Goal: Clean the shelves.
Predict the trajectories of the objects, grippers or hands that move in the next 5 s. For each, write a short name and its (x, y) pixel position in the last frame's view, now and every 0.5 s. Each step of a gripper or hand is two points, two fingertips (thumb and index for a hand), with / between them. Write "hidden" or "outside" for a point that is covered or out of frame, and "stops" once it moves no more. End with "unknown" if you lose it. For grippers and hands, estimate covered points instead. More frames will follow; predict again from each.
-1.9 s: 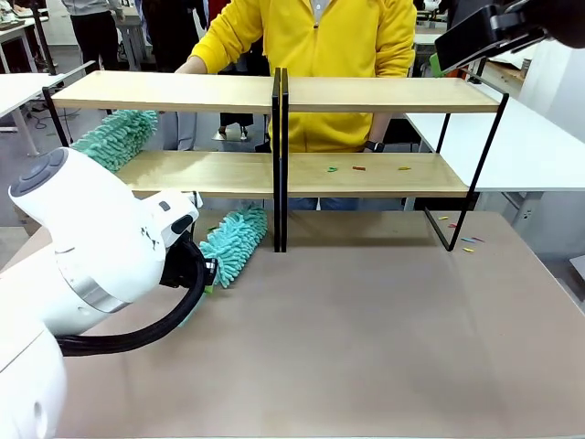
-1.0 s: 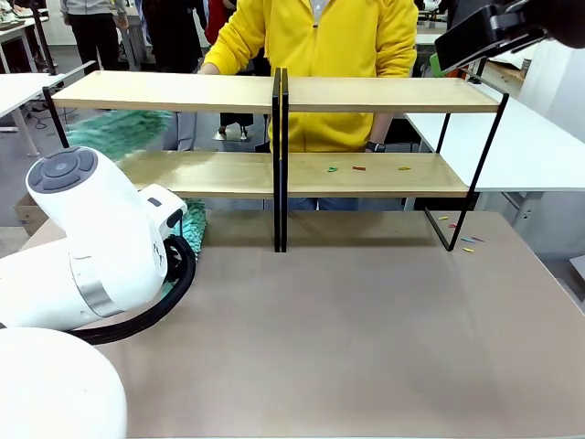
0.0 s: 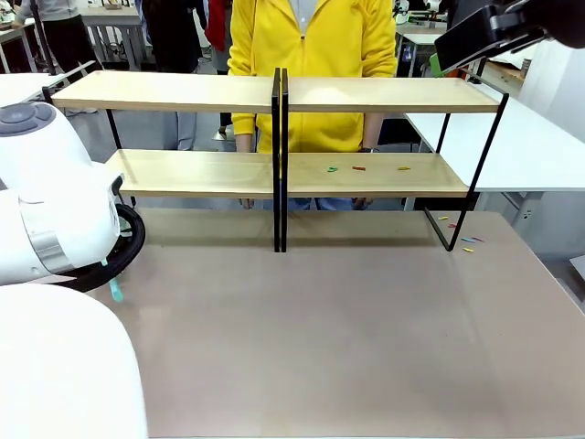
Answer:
turquoise microfiber duster: (112, 240) (116, 238) (129, 237) (136, 258) (137, 295) (114, 279) (34, 85) (18, 42) (12, 34) (49, 105) (89, 213)
turquoise microfiber duster: hidden hidden (261, 187) (274, 168) (297, 136) (311, 133) (366, 141) (402, 147) (414, 149) (416, 143) (378, 147)
green paper clip: (332, 169) (332, 169) (332, 169) (332, 169) (332, 169) (332, 169) hidden hidden hidden hidden (448, 235)
red paper clip: (358, 168) (358, 168) (358, 168) (358, 168) (358, 168) (358, 168) hidden hidden hidden hidden (492, 228)
yellow paper clip: (404, 168) (404, 168) (404, 168) (404, 168) (404, 168) (404, 168) hidden hidden hidden hidden (459, 230)
hand on the left: (252, 201)/(248, 209) (252, 203)/(245, 211) (253, 182)/(247, 192) (268, 142)/(263, 153) (293, 93)/(288, 105) (309, 83)/(303, 95) (348, 107)/(345, 121) (379, 119)/(373, 133) (389, 121)/(382, 134) (386, 118)/(380, 129) (352, 129)/(345, 139)
hand on the right: (354, 198)/(358, 207) (356, 202)/(362, 211) (360, 191)/(364, 202) (370, 184)/(373, 197) (384, 183)/(387, 195) (393, 182)/(396, 194) (395, 177)/(397, 190) (393, 172)/(396, 185) (392, 171)/(395, 184) (390, 173)/(393, 185) (387, 178)/(389, 190)
robot's left gripper: (116, 275)/(109, 277) (124, 269)/(118, 271) (144, 257)/(137, 260) (153, 265)/(147, 268) (152, 289)/(147, 291) (35, 297)/(33, 300) outside outside outside outside outside

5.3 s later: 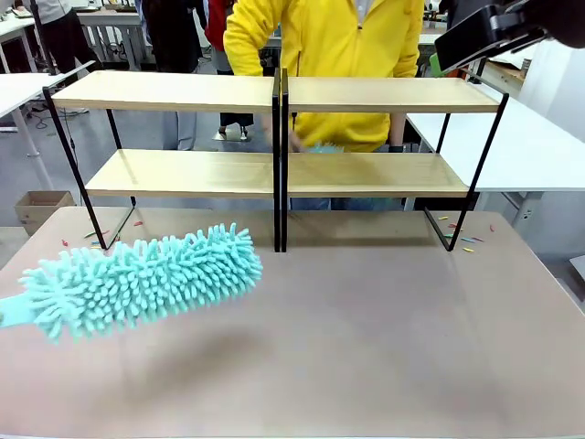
turquoise microfiber duster: (105, 293) (114, 279) (123, 265) (139, 257) (142, 254) (108, 250) (94, 241) (107, 244) (126, 248) (139, 266) (112, 316)
turquoise microfiber duster: (320, 160) hidden hidden hidden (259, 187) (261, 187) (280, 187) stops
hand on the left: (306, 149)/(297, 159) (279, 174)/(272, 184) (251, 199)/(247, 209) (252, 191)/(248, 201) (254, 173)/(248, 183) (258, 172)/(252, 182) (276, 172)/(270, 182) stops
hand on the right: (384, 184)/(387, 196) (374, 192)/(378, 203) (365, 200)/(369, 209) (360, 191)/(363, 202) (358, 188)/(361, 199) (365, 185)/(367, 196) (375, 186)/(376, 198) (377, 187)/(378, 199) (378, 187)/(379, 199) (378, 187)/(379, 199) (373, 185)/(375, 197)
robot's left gripper: outside (56, 311)/(54, 313) (74, 290)/(71, 291) (108, 283)/(104, 282) (117, 279)/(112, 279) (85, 276)/(78, 276) (75, 264)/(68, 264) (89, 243)/(82, 243) (118, 255)/(112, 255) (109, 285)/(105, 285) (2, 348)/(4, 348)

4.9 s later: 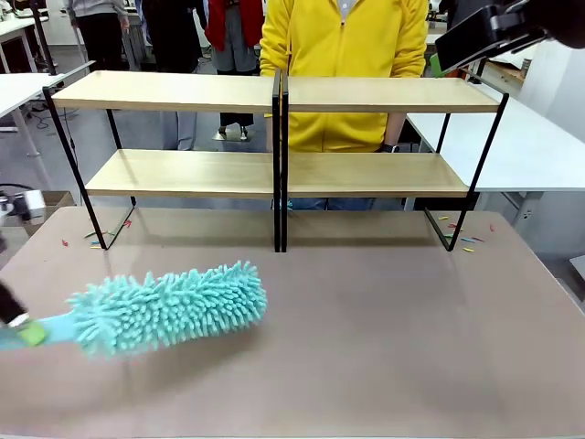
turquoise microfiber duster: (128, 320) (55, 144) hidden hidden hidden (78, 318) (77, 286) (90, 258) (101, 254) (102, 247) (103, 241)
robot's left gripper: (32, 344)/(32, 344) outside outside outside outside outside outside (44, 273)/(40, 274) (78, 257)/(73, 258) (77, 244)/(72, 245) (79, 261)/(74, 262)

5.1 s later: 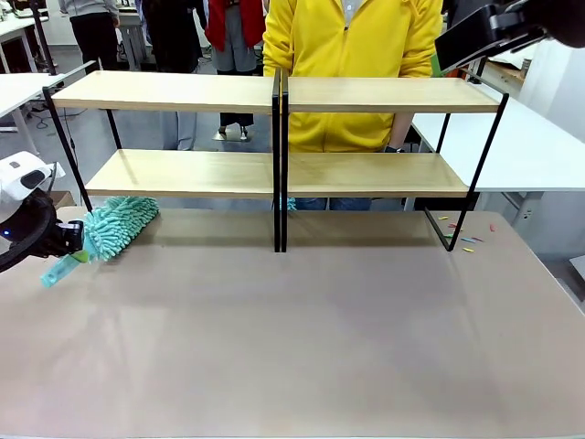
turquoise microfiber duster: (103, 240) (77, 252) (39, 269) (28, 289) (43, 226) (48, 127) (39, 89) (46, 93) (83, 230) (84, 257) (75, 249)
robot's left gripper: (79, 262)/(73, 263) (56, 272)/(50, 273) outside outside outside outside outside outside outside (16, 306)/(15, 306) (37, 286)/(34, 287)

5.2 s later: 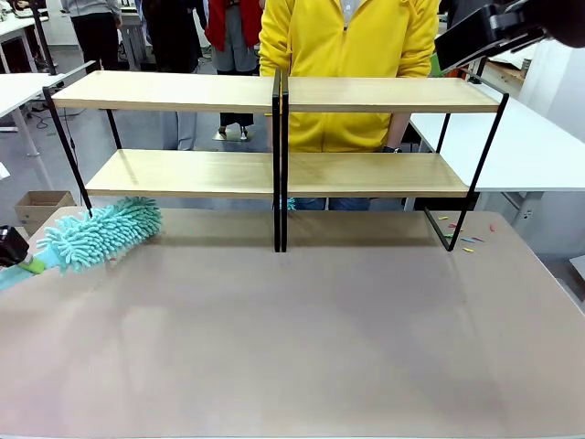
turquoise microfiber duster: (71, 246) (73, 236) (73, 245) (66, 256) (37, 266) (25, 266) (36, 251) (48, 236) (32, 102) hidden hidden
red paper clip: hidden (126, 235) hidden hidden hidden (116, 247) stops
red paper clip: (110, 259) (110, 259) (110, 259) hidden hidden hidden hidden (76, 285) stops
robot's left gripper: (35, 273)/(31, 274) (40, 260)/(36, 261) (42, 268)/(36, 269) (32, 275)/(26, 276) outside outside outside outside outside outside outside

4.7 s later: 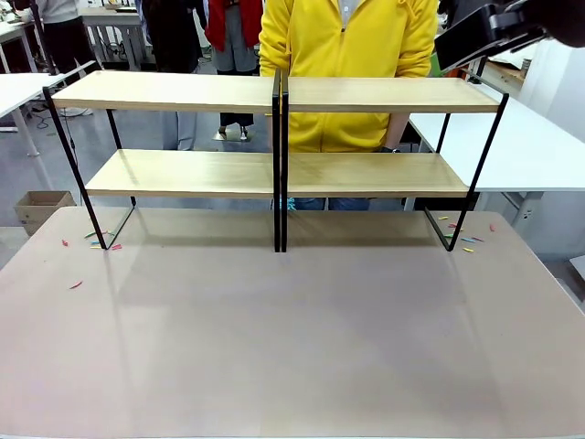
turquoise microfiber duster: hidden hidden hidden (41, 87) (87, 223) (118, 305) (125, 305) (127, 310) (130, 320) (135, 327) (135, 327)
robot's left gripper: outside outside outside outside outside (7, 322)/(10, 325) (47, 320)/(50, 320) (44, 320)/(53, 320) (35, 302)/(49, 299) (28, 236)/(38, 248) outside
robot's right gripper: (509, 53)/(437, 70) (509, 53)/(437, 70) (509, 53)/(437, 70) (495, 195)/(452, 185) (560, 273)/(560, 225) (559, 291)/(554, 240) (517, 342)/(499, 287) (520, 339)/(503, 285) (521, 338)/(504, 284) (519, 327)/(504, 273) (508, 248)/(518, 185)

